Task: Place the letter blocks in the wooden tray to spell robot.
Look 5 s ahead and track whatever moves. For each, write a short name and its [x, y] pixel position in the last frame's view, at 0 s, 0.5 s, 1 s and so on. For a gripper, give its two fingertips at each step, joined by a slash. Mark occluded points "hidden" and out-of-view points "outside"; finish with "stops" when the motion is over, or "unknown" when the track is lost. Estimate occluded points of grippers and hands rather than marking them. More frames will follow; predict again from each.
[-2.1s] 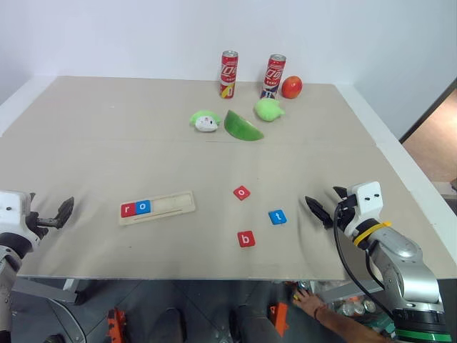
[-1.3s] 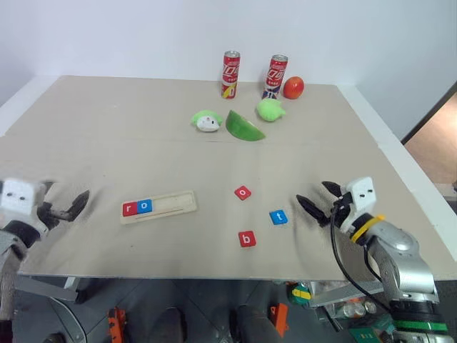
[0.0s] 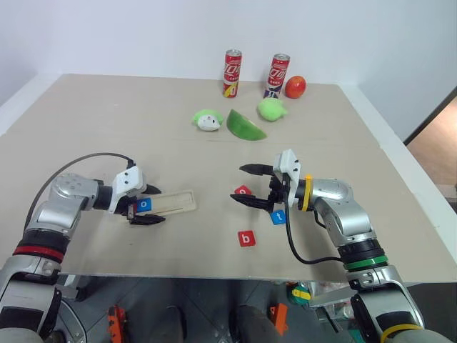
wooden tray: [158, 207] [156, 205] [176, 206] [213, 209] [211, 210] stops
red letter r block: [129, 208] [129, 207] [148, 205] [186, 204] [185, 204] stops
blue letter o block: [144, 205] [144, 205] [162, 204] [199, 205] [198, 205] stops
red letter b block: [246, 239] [243, 236] [248, 237] [251, 239] [249, 238] [248, 237] [247, 241] [225, 211] [211, 198] [210, 205] [208, 206]
left gripper: [161, 192]/[166, 219] [161, 193]/[165, 216] [181, 193]/[183, 218] [216, 195]/[216, 221] [208, 192]/[208, 223] [201, 212]/[207, 248] [199, 224]/[211, 260] [188, 209]/[207, 237] [177, 199]/[200, 221] [176, 201]/[200, 222] [177, 203]/[201, 224]
right gripper: [230, 195]/[239, 168] [230, 196]/[239, 168] [235, 198]/[244, 170] [250, 208]/[258, 179] [255, 225]/[259, 193] [248, 250]/[247, 215] [243, 253]/[243, 229] [220, 219]/[223, 204] [207, 206]/[209, 191] [206, 212]/[208, 197] [204, 217]/[208, 194]

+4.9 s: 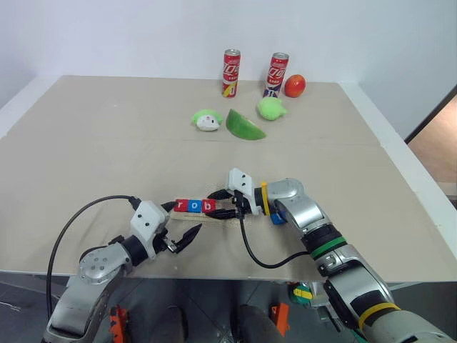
red letter o block: hidden hidden hidden hidden hidden [242, 194] [241, 193] [251, 195] [261, 197] [268, 200] [261, 197]
left gripper: [178, 202]/[202, 224] [180, 209]/[201, 233] [184, 216]/[201, 245] [185, 217]/[203, 245] [182, 212]/[203, 237] [185, 215]/[201, 247] [187, 219]/[203, 251] [187, 215]/[204, 247] [188, 211]/[206, 243] [187, 207]/[206, 238] [189, 204]/[206, 235]
right gripper: [204, 214]/[207, 197] [207, 203]/[213, 186] [210, 186]/[220, 175] [209, 186]/[215, 182] [208, 197]/[212, 194] [237, 174]/[255, 162] [224, 191]/[247, 180] [238, 196]/[257, 185] [252, 200]/[267, 190] [261, 204]/[274, 194] [253, 199]/[267, 189]

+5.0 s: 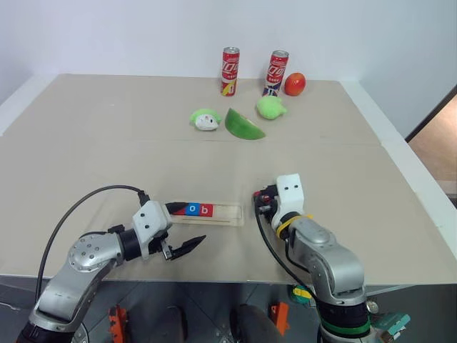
red letter o block: [261, 197] [262, 198] [261, 198] [261, 198] [262, 197] [261, 197] [261, 197] [261, 197] [257, 196] [239, 190] [223, 201]
left gripper: [189, 204]/[206, 235] [189, 206]/[207, 239] [192, 208]/[209, 239] [193, 206]/[211, 237] [193, 204]/[212, 235] [196, 208]/[214, 239] [197, 209]/[214, 242] [198, 212]/[215, 245] [196, 211]/[213, 242] [178, 199]/[200, 225] [182, 205]/[205, 227]
right gripper: [253, 199]/[267, 189] [263, 159]/[286, 147] [260, 174]/[274, 155] [257, 191]/[266, 169] [254, 208]/[257, 184] [255, 209]/[257, 184] [256, 211]/[258, 185] [254, 207]/[258, 188] [249, 203]/[255, 189] [229, 196]/[239, 183] [213, 207]/[224, 194]

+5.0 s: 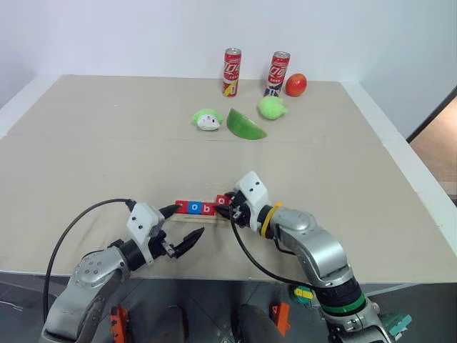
left gripper: [182, 205]/[205, 227] [182, 202]/[206, 223] [182, 204]/[206, 225] [184, 206]/[208, 229] [184, 207]/[208, 230] [184, 208]/[208, 232] [186, 208]/[210, 232] [198, 219]/[216, 249] [208, 227]/[220, 264] [208, 220]/[221, 257] [204, 217]/[220, 252]
right gripper: [213, 207]/[224, 194] [214, 213]/[224, 201] [207, 212]/[225, 193] [233, 199]/[243, 190] [221, 206]/[224, 203] [219, 214]/[223, 210] [218, 217]/[221, 214] [243, 211]/[254, 197] [265, 227]/[276, 203] [271, 225]/[286, 203] [263, 219]/[291, 209]

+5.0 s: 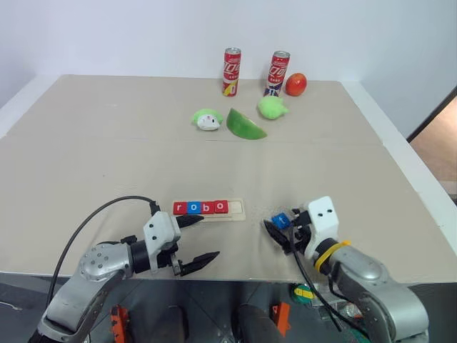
blue letter t block: [281, 222] [278, 219] [261, 204] [260, 207] [257, 207] [260, 208] [258, 212] [257, 214] [253, 211] [237, 202] [236, 206]
left gripper: [204, 217]/[220, 252] [205, 217]/[221, 251] [204, 218]/[220, 252] [203, 219]/[219, 252] [206, 217]/[221, 251] [202, 220]/[218, 253] [202, 218]/[216, 252] [200, 215]/[215, 248] [191, 206]/[210, 235] [179, 199]/[202, 221] [179, 203]/[203, 225]
right gripper: [263, 219]/[291, 209] [268, 217]/[287, 214] [251, 203]/[270, 198] [255, 171]/[283, 163] [260, 216]/[256, 188] [256, 222]/[253, 195] [256, 230]/[257, 204] [255, 225]/[258, 206] [249, 218]/[253, 204] [236, 209]/[237, 194] [236, 213]/[236, 199]

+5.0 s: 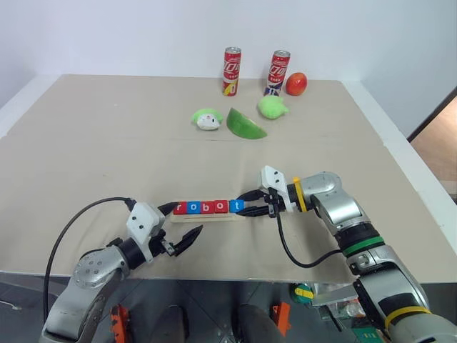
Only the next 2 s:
right gripper: [236, 213]/[236, 199] [233, 214]/[234, 196] [239, 177]/[251, 166] [239, 186]/[245, 182] [237, 194]/[240, 191]

